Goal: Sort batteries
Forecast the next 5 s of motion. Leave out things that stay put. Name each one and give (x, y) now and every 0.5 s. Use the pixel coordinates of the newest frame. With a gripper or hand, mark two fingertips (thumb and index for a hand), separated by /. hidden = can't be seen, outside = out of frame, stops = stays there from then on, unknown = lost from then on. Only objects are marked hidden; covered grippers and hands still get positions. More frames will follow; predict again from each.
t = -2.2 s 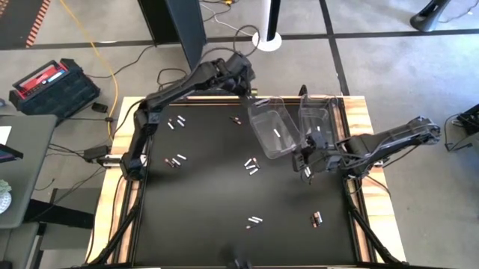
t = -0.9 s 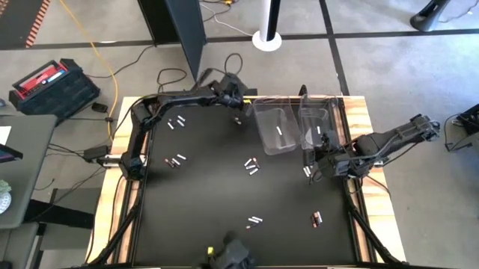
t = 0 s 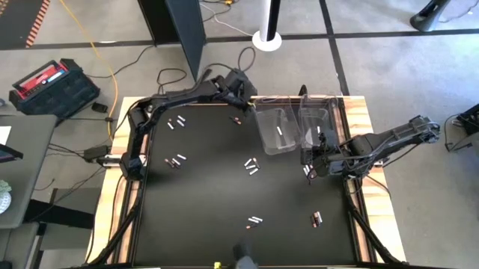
left gripper: (250, 113)/(254, 107) (251, 118)/(255, 111) (249, 114)/(254, 107) (249, 113)/(253, 106) (251, 116)/(255, 109) (248, 114)/(252, 107) (237, 120)/(242, 113) (220, 148)/(224, 140) (212, 167)/(215, 158) stops
right gripper: (308, 155)/(314, 147) (308, 155)/(314, 147) (308, 155)/(314, 147) (308, 155)/(314, 147) (308, 155)/(314, 147) (308, 156)/(314, 148) (307, 161)/(313, 152) (314, 178)/(320, 168) (314, 169)/(319, 158) (311, 156)/(312, 146) (310, 149)/(310, 141)

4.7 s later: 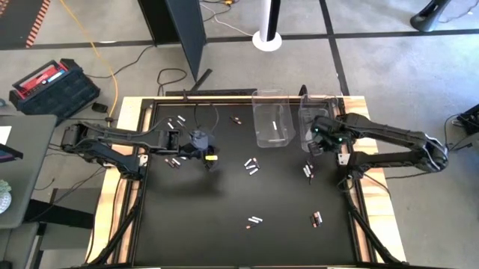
left gripper: (210, 167)/(213, 160) (209, 162)/(213, 154) (210, 151)/(215, 143) (219, 132)/(226, 123) (227, 121)/(234, 116) (228, 122)/(235, 118) stops
right gripper: (310, 151)/(309, 142) (310, 148)/(310, 140) (315, 157)/(317, 148) (307, 167)/(313, 157) (302, 169)/(310, 161) (302, 169)/(310, 161) (302, 169)/(310, 161) (302, 170)/(310, 162) (302, 171)/(309, 163) stops

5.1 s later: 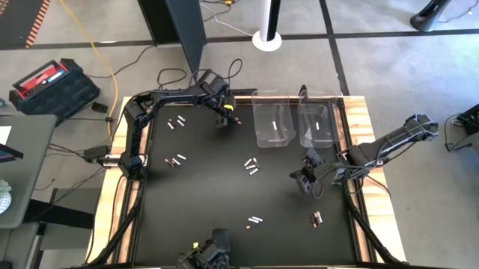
right gripper: (304, 173)/(310, 166) (305, 174)/(310, 167) (305, 172)/(309, 166) (303, 166)/(308, 161) (302, 160)/(307, 154) stops
human hand: outside outside outside (187, 257)/(190, 248) outside (192, 259)/(195, 252) (193, 259)/(196, 252) (192, 262)/(196, 255) (191, 264)/(195, 257) (192, 265)/(196, 258) (195, 263)/(199, 256)

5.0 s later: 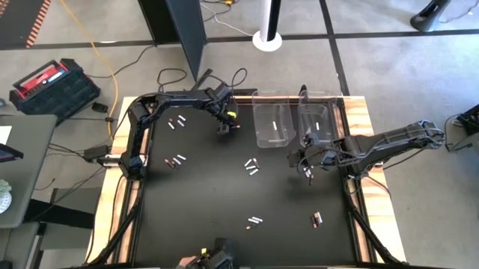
black and copper battery: (232, 125) hidden hidden hidden hidden (230, 124) (229, 124) (229, 122) (228, 119) stops
left gripper: (229, 129)/(234, 124) (230, 129)/(235, 124) (230, 128)/(235, 124) (230, 128)/(235, 124) (229, 127)/(234, 123) (228, 127)/(232, 123) (227, 127)/(231, 122) (226, 125)/(230, 120) (226, 122)/(229, 117) stops
human hand: (195, 263)/(199, 256) (196, 261)/(201, 254) (197, 259)/(203, 251) (199, 256)/(205, 249) (200, 253)/(208, 245) (202, 249)/(212, 241) (199, 247)/(210, 239) (196, 245)/(206, 238) (193, 244)/(202, 236) (190, 244)/(197, 235) (187, 245)/(194, 237)

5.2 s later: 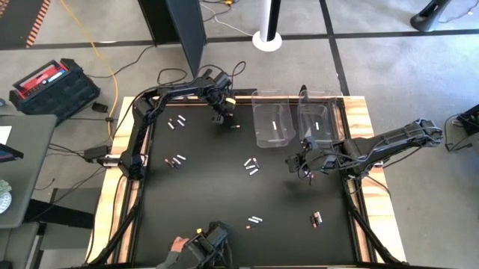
black and copper battery: (228, 116) (223, 113) (232, 105) (253, 102) (267, 111) (269, 117) (269, 122) (269, 129) (269, 132) (270, 136) (271, 139)
left gripper: (225, 119)/(228, 114) (222, 116)/(224, 111) (231, 108)/(233, 103) (251, 105)/(254, 100) (265, 114)/(267, 109) (267, 120)/(270, 114) (267, 122)/(270, 113) (262, 111)/(266, 103) (240, 109)/(245, 101) (223, 123)/(226, 113) (226, 133)/(229, 123)
human hand: (187, 246)/(194, 238) (176, 258)/(180, 250) outside outside outside outside outside outside outside (189, 266)/(192, 259) (203, 267)/(205, 263)

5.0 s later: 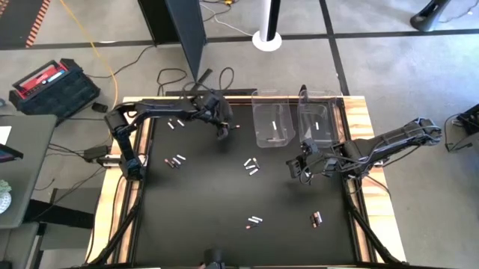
black and copper battery: (235, 127) (235, 127) (235, 127) (236, 128) (235, 128) (233, 123) (244, 109) (268, 105) (272, 117) (270, 123) (269, 128)
left gripper: (226, 134)/(230, 124) (230, 134)/(233, 125) (232, 133)/(235, 124) (234, 131)/(236, 125) (234, 131)/(235, 125) (231, 126)/(233, 121) (243, 112)/(244, 107) (266, 108)/(268, 103) (270, 120)/(272, 114) stops
human hand: (204, 267)/(206, 264) (204, 267)/(206, 262) (208, 267)/(210, 262) outside outside outside outside outside outside (254, 267)/(256, 263) (251, 267)/(254, 263)

